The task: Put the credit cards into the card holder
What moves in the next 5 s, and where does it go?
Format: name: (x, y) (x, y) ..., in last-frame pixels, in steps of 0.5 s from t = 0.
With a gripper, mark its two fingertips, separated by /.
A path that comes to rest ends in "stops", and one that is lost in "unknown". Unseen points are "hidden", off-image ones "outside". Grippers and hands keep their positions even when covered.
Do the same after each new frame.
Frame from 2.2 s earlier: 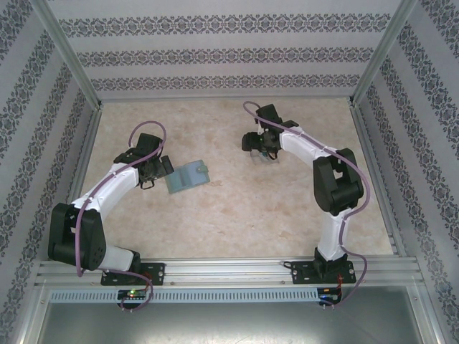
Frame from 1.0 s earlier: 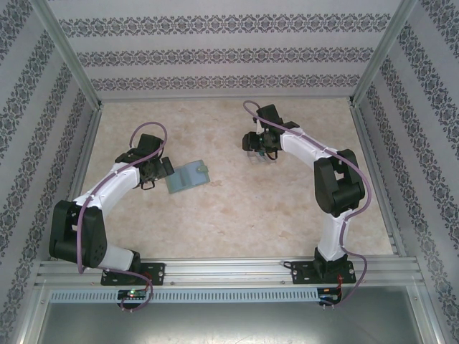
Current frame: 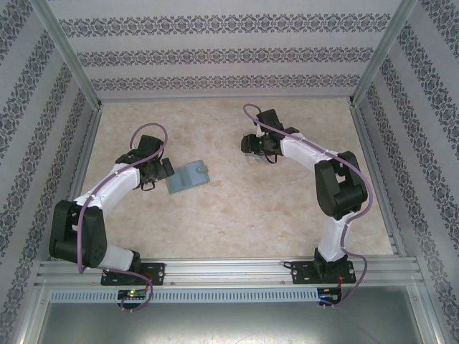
robot's right gripper: (245, 147)/(257, 149) (247, 145)/(260, 146) (255, 143)/(269, 144) (255, 143)/(268, 145) (253, 143)/(266, 145) (252, 142)/(263, 142) (249, 142)/(260, 141) (250, 145)/(260, 143) (254, 147)/(257, 147) stops

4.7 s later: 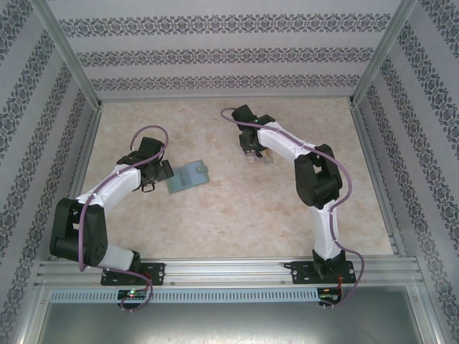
teal credit card: (258, 145) (257, 146) (256, 146) (256, 146) (256, 146) (255, 146) (253, 146) (252, 146) (251, 146) (250, 146) (247, 146)
clear stand with cards: (258, 148) (257, 148) (256, 148) (256, 148) (256, 148) (255, 148) (253, 148) (253, 148) (252, 148) (251, 148) (247, 148)
robot's right gripper: (254, 147)/(258, 146) (250, 147)/(254, 147) (248, 144)/(253, 144) (249, 146)/(258, 146) (248, 145)/(256, 146) (245, 147)/(254, 148) (245, 147)/(251, 148) (245, 147)/(251, 148) (244, 147)/(250, 147) stops

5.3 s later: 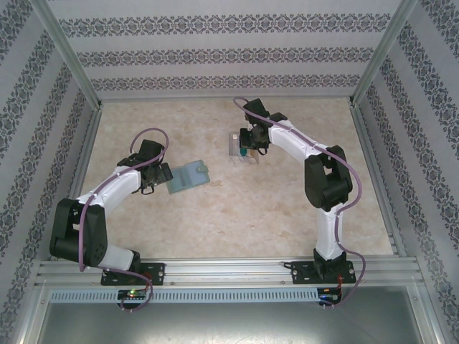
teal credit card: (244, 146) (240, 143) (217, 143) (189, 168) (189, 169) (185, 172) (183, 176) (181, 176) (176, 178) stops
robot's left gripper: (139, 185)/(163, 176) (142, 181)/(166, 172) (143, 175)/(167, 165) (143, 187)/(166, 177) (143, 189)/(166, 180) (145, 191)/(168, 181) (149, 192)/(168, 183) (151, 191)/(168, 183) (152, 191)/(168, 183) (146, 185)/(164, 174) (154, 189)/(173, 175)
robot's right gripper: (246, 145)/(247, 145) (251, 140)/(251, 140) (217, 142)/(217, 142) (195, 167)/(195, 167) (194, 167)/(194, 167) (192, 171)/(192, 171) (191, 177)/(191, 177) (190, 176)/(190, 176) (185, 179)/(185, 179) (180, 180)/(181, 180) (184, 178)/(190, 180)

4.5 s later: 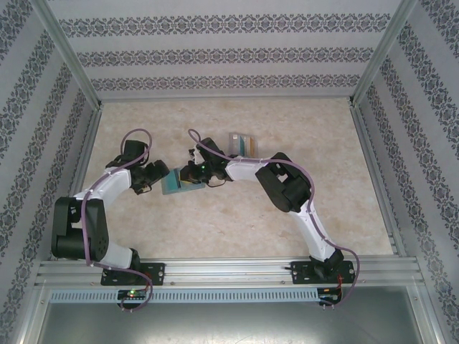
robot's left gripper: (146, 185)/(164, 174) (154, 188)/(173, 175) (165, 183)/(187, 176) (165, 185)/(186, 181) (165, 183)/(182, 181) (160, 184)/(184, 182) (153, 183)/(177, 178) (153, 193)/(173, 183) (163, 188)/(175, 181) (161, 183)/(176, 175) (158, 189)/(173, 181)
robot's right gripper: (180, 180)/(181, 180) (184, 178)/(190, 180) (199, 165)/(207, 167) (207, 158)/(215, 159) (209, 158)/(217, 159) (210, 159)/(218, 160) (192, 172)/(203, 171) (195, 177)/(206, 173) (197, 178)/(205, 176) stops

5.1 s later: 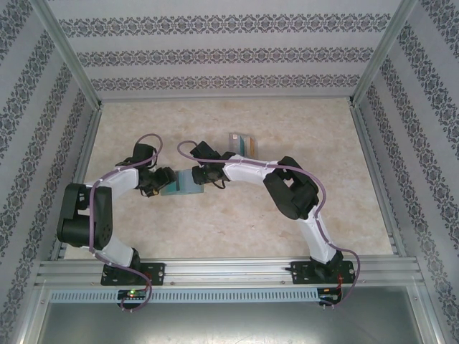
green card holder wallet: (182, 182) (182, 182) (187, 180) (190, 180) stops
robot's left gripper: (159, 189)/(173, 181) (162, 188)/(174, 180) (170, 172)/(181, 165) (185, 171)/(196, 164) (187, 170)/(198, 162) (188, 172)/(200, 165) (190, 173)/(202, 165) (180, 164)/(192, 157) (174, 174)/(185, 168) (175, 183)/(187, 178) (176, 185)/(189, 181)
robot's right gripper: (198, 178)/(204, 176) (198, 178)/(204, 176) (198, 177)/(203, 176) (199, 176)/(203, 176) (200, 175)/(207, 176) (207, 173)/(215, 174) (207, 169)/(217, 171) (199, 167)/(208, 169) (196, 173)/(205, 173) (203, 175)/(209, 175) (204, 174)/(210, 174)

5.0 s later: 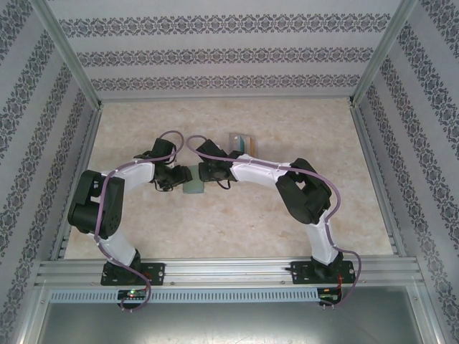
robot's left gripper: (176, 185)/(189, 181) (176, 185)/(189, 181) (177, 186)/(189, 181) (176, 185)/(189, 180) (172, 184)/(185, 177) (163, 186)/(177, 178) (162, 186)/(176, 178) (156, 186)/(170, 176) (155, 189)/(168, 180) stops
robot's right gripper: (204, 174)/(210, 174) (206, 173)/(206, 173) (200, 174)/(200, 174) (197, 176)/(197, 176) (196, 177)/(196, 177) (194, 177)/(194, 177) (192, 178)/(192, 178) (191, 179)/(191, 179) (192, 178)/(192, 178) (191, 177)/(191, 177) (191, 177)/(195, 177)

